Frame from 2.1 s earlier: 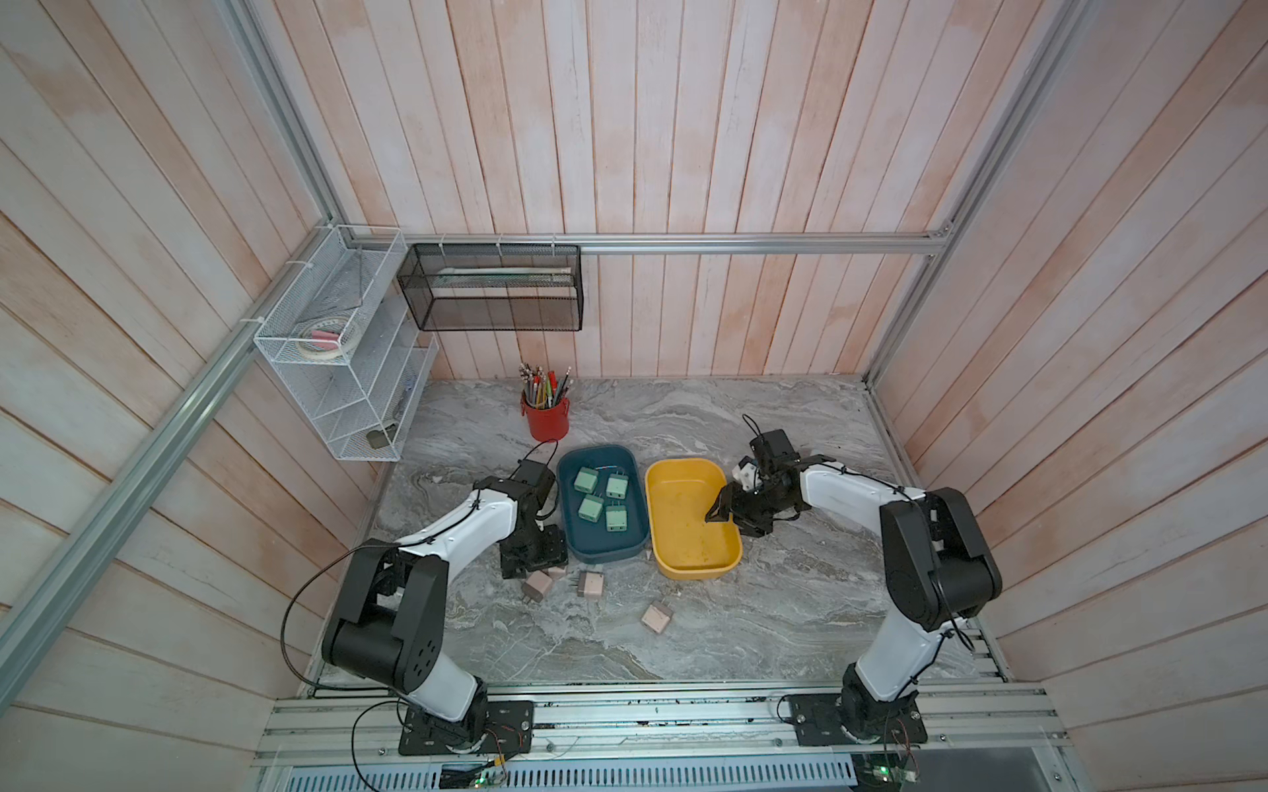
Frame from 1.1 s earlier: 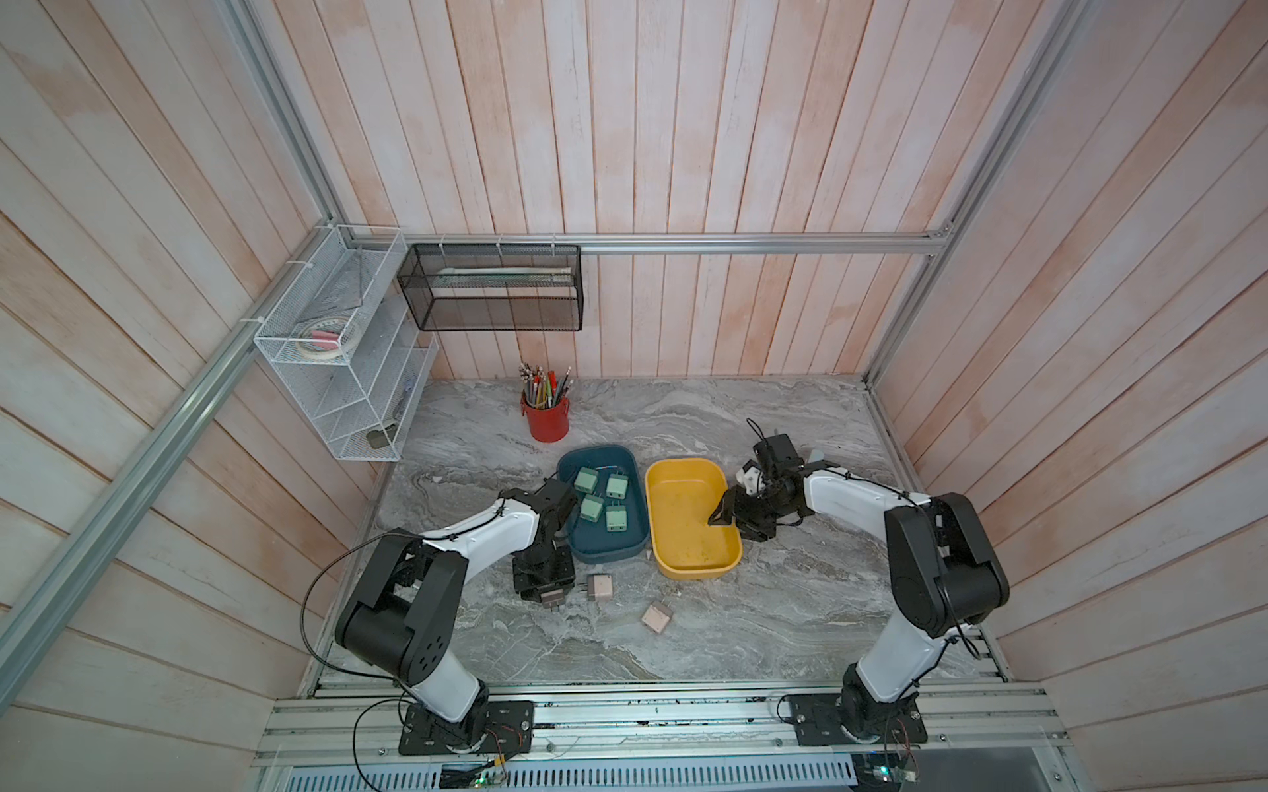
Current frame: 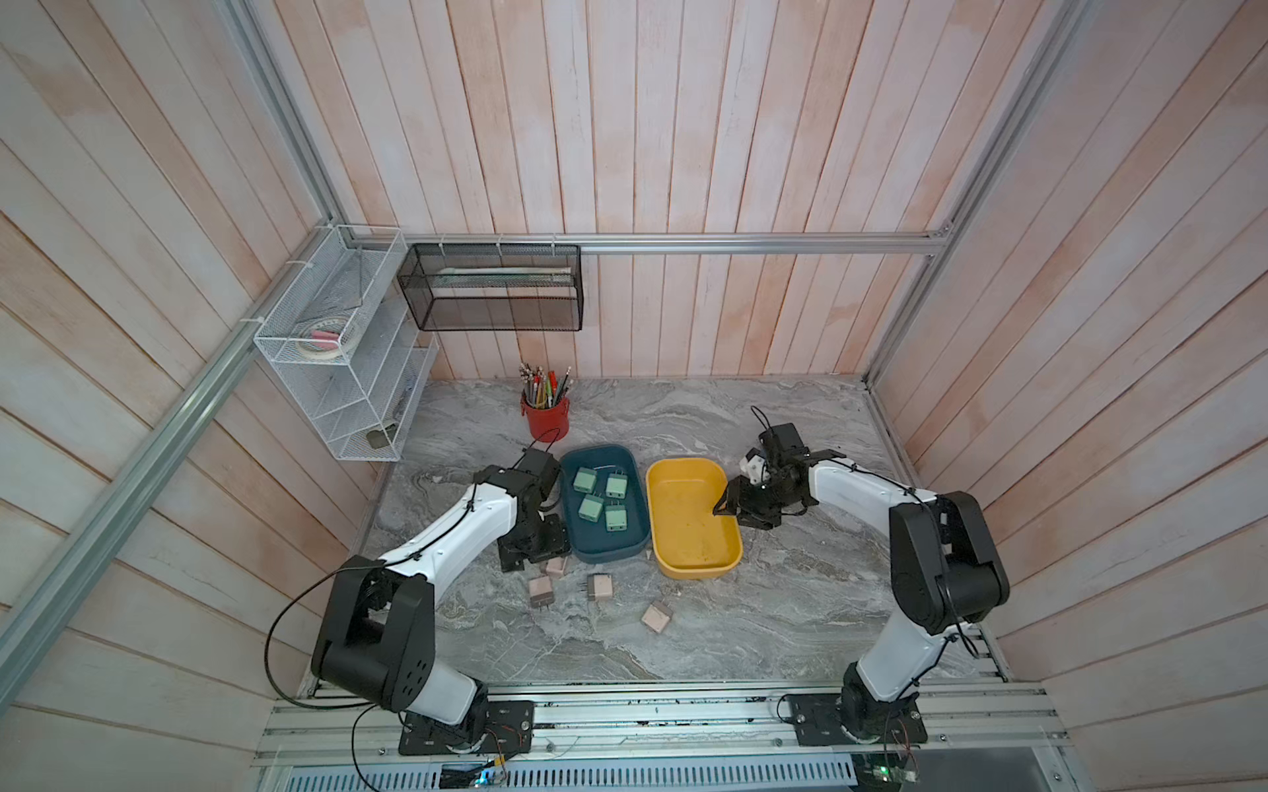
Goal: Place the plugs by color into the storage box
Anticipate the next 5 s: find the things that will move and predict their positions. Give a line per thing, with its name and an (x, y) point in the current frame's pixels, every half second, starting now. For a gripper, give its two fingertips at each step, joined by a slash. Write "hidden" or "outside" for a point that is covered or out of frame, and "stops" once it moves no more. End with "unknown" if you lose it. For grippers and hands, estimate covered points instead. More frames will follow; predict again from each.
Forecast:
pink plug: (541, 590) (547, 592) (539, 588) (551, 548) (586, 498) (638, 492) (676, 503) (676, 502) (678, 499) hidden hidden
yellow storage box: (693, 517) (693, 517) (693, 517) (693, 517) (693, 517) (693, 517) (693, 517) (693, 517) (693, 517) (692, 538) (700, 544)
robot's left gripper: (525, 567)/(564, 557) (536, 588)/(558, 581) (528, 585)/(548, 578) (542, 534)/(561, 528) (574, 490)/(593, 486) (642, 475)/(660, 472) (667, 496)/(685, 493) (669, 488)/(700, 484) (642, 469)/(651, 467) (584, 553)/(591, 552) (565, 569)/(587, 565)
robot's right gripper: (714, 512)/(734, 522) (716, 515)/(736, 525) (716, 516)/(736, 526) (716, 516)/(736, 526) (716, 515)/(736, 525) (715, 516)/(735, 526) (714, 512)/(734, 522) (715, 502)/(735, 512) (714, 499)/(735, 509) (641, 584)/(666, 581) (625, 615)/(652, 612)

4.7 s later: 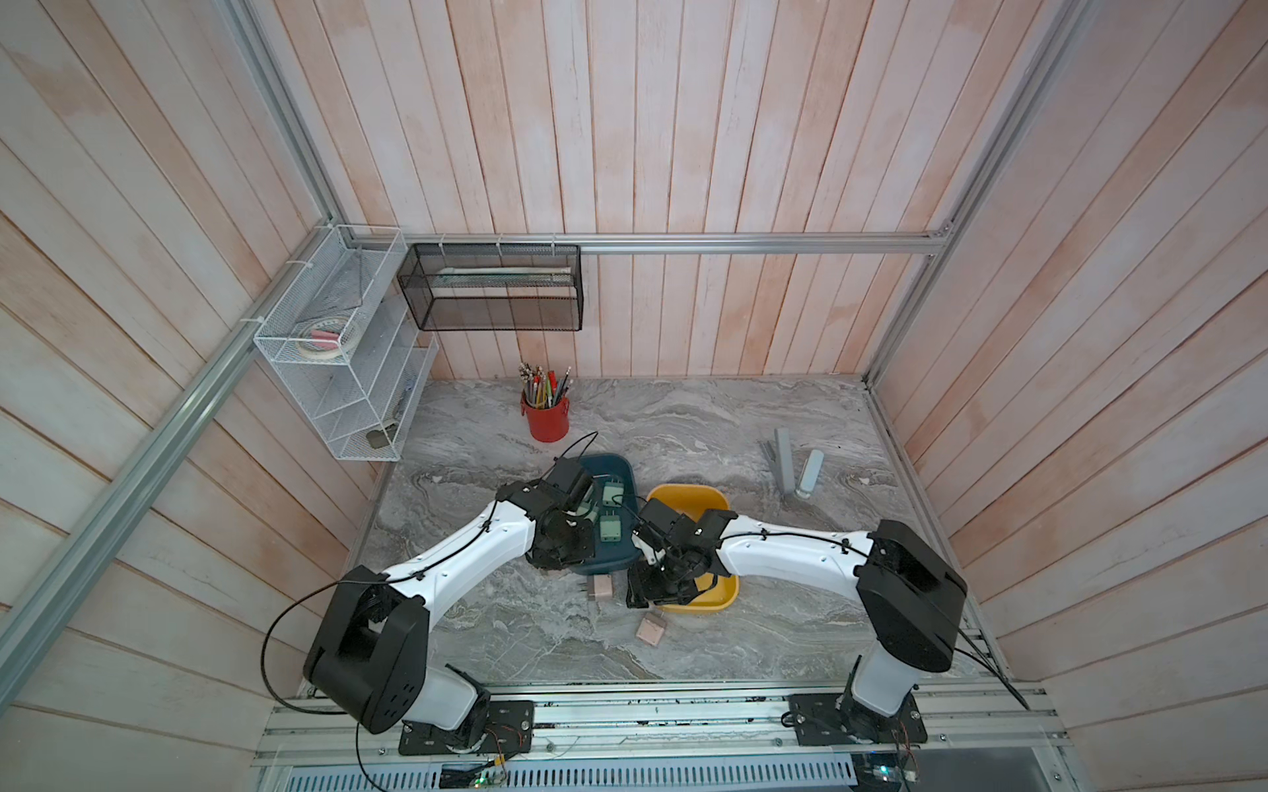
pink plug: (650, 630) (648, 636) (646, 642) (634, 656) (632, 657) (632, 657) (633, 659) hidden hidden hidden hidden
teal storage box with green plugs: (598, 513) (596, 518) (594, 523) (606, 516) (616, 511) (621, 501) stops
yellow storage box: (691, 546) (705, 542) (719, 537) (701, 576) (724, 558) (744, 538) stops
robot's left gripper: (577, 561)/(584, 559) (562, 568)/(586, 564) (554, 566)/(598, 558) (572, 569)/(614, 558) (580, 546)/(621, 534) (586, 516)/(625, 502) (520, 542)/(565, 518) (519, 568)/(563, 543) stops
robot's right gripper: (629, 603)/(655, 600) (640, 615)/(668, 611) (660, 579)/(691, 577) (616, 639)/(648, 630) (670, 601)/(699, 596) (657, 566)/(696, 552) (603, 652)/(639, 627) (653, 644)/(689, 626) (654, 633)/(685, 618) (652, 631)/(672, 622) (672, 552)/(693, 551)

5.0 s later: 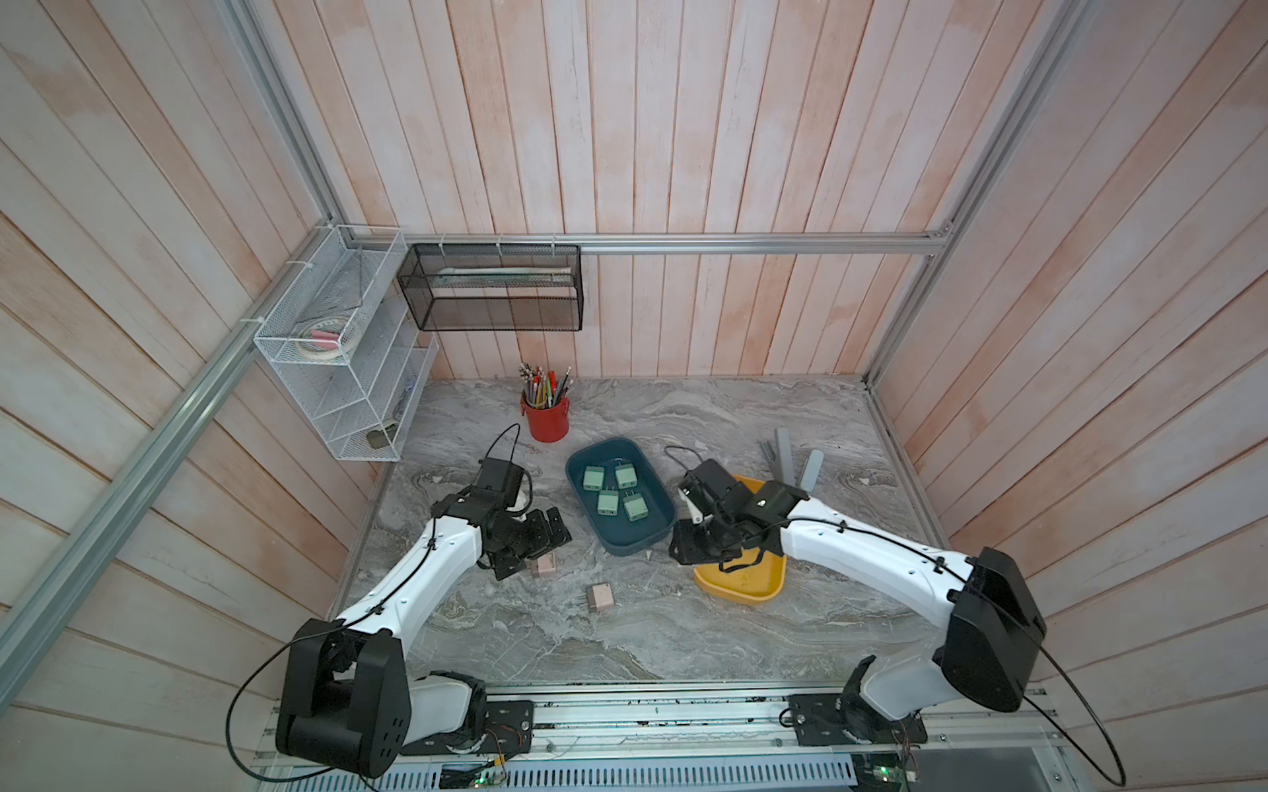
pink plug: hidden hidden (755, 544) (754, 529) (754, 518) stops
robot's left gripper: (527, 563)/(570, 539) (529, 559)/(572, 534) (531, 559)/(573, 534) (532, 563)/(574, 538) (531, 565)/(574, 540) (527, 567)/(570, 542) (503, 567)/(547, 539) (493, 591)/(537, 561) stops
robot's right gripper: (672, 553)/(693, 551) (740, 537)/(761, 539) (743, 545)/(764, 547) (744, 525)/(764, 527) (742, 514)/(763, 516) (722, 439)/(758, 447) (585, 581)/(621, 572) (573, 597)/(608, 585) (565, 587)/(596, 576) (572, 629)/(603, 614) (579, 621)/(599, 612)

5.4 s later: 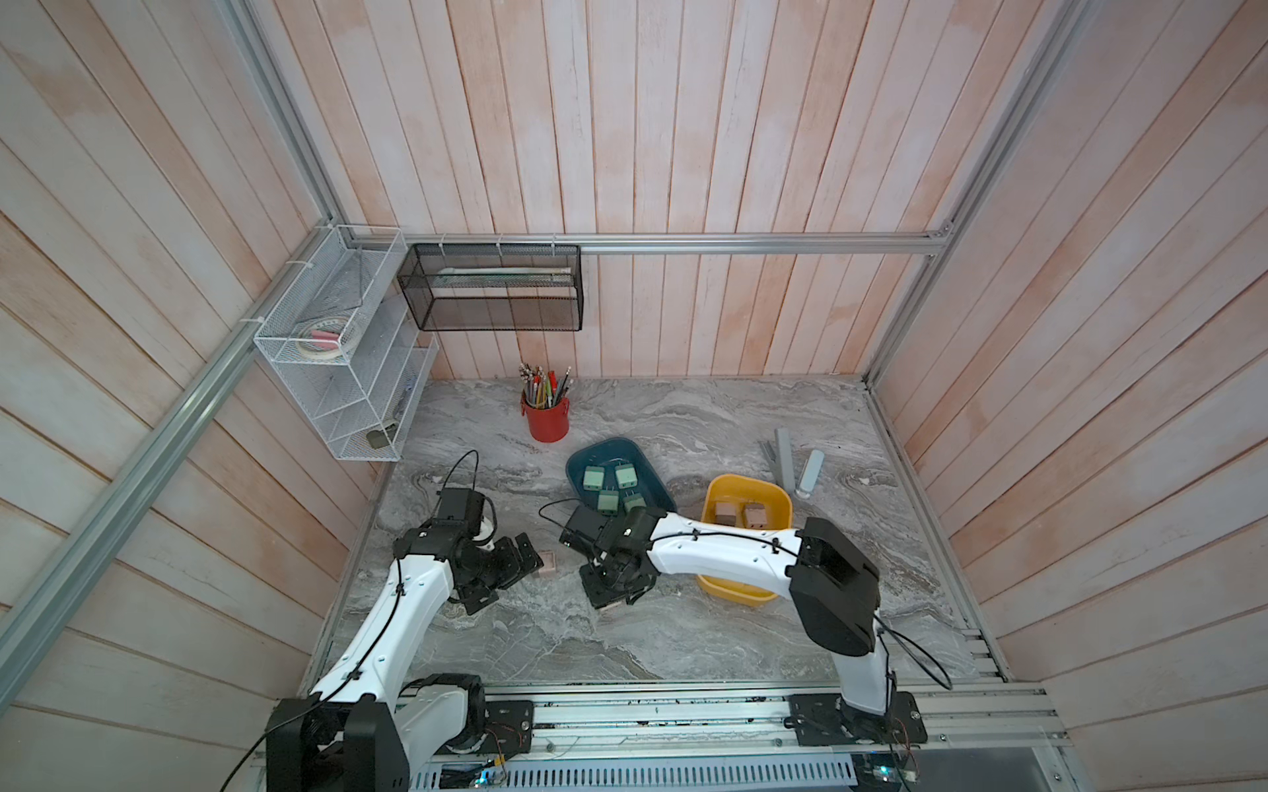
pink plug: (610, 600) (706, 546) (731, 547) (723, 544) (723, 544) hidden hidden hidden hidden hidden hidden
robot's left gripper: (499, 595)/(542, 565) (500, 593)/(542, 563) (502, 595)/(544, 565) (499, 553)/(541, 524) (503, 565)/(540, 529) (464, 561)/(500, 520) (469, 560)/(504, 517) (472, 560)/(507, 518) stops
robot's right gripper: (594, 597)/(614, 589) (730, 519)/(751, 523) (718, 544)/(738, 548) (695, 510)/(728, 517) (559, 541)/(591, 535) (519, 543)/(546, 533) (519, 554)/(543, 544) (521, 585)/(547, 568) (517, 575)/(542, 555) (528, 577)/(544, 564) (571, 550)/(589, 540)

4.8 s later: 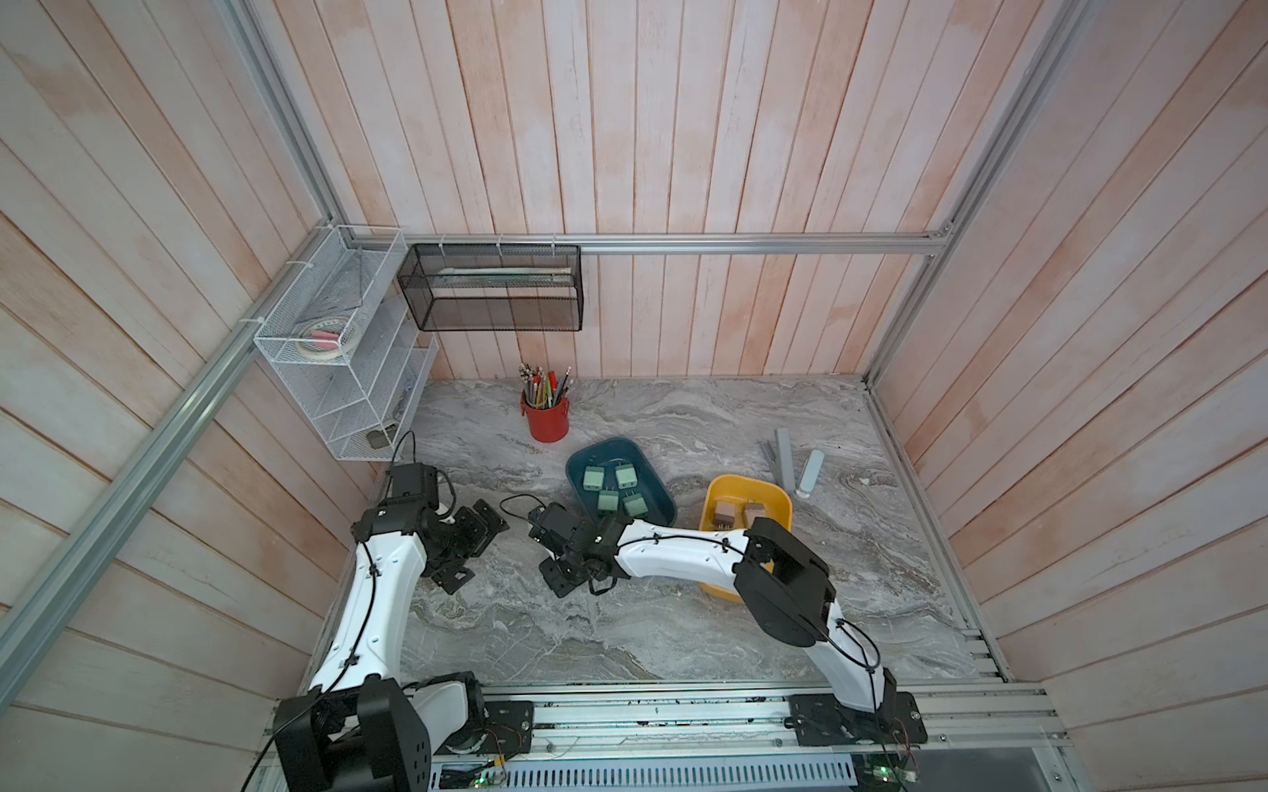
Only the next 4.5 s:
robot's left gripper: (474, 571)/(507, 527) (475, 570)/(507, 526) (477, 570)/(508, 526) (477, 571)/(509, 527) (474, 551)/(507, 509) (437, 516)/(482, 489) (454, 538)/(499, 527) (470, 489)/(516, 487) (464, 476)/(512, 473) (464, 477)/(512, 474)
robot's right gripper: (547, 578)/(564, 566) (669, 495)/(688, 493) (746, 547)/(766, 549) (737, 540)/(757, 543) (744, 499)/(781, 506) (810, 524)/(856, 546) (819, 513)/(866, 530) (815, 481)/(862, 495) (821, 474)/(870, 486) (822, 476)/(871, 486)

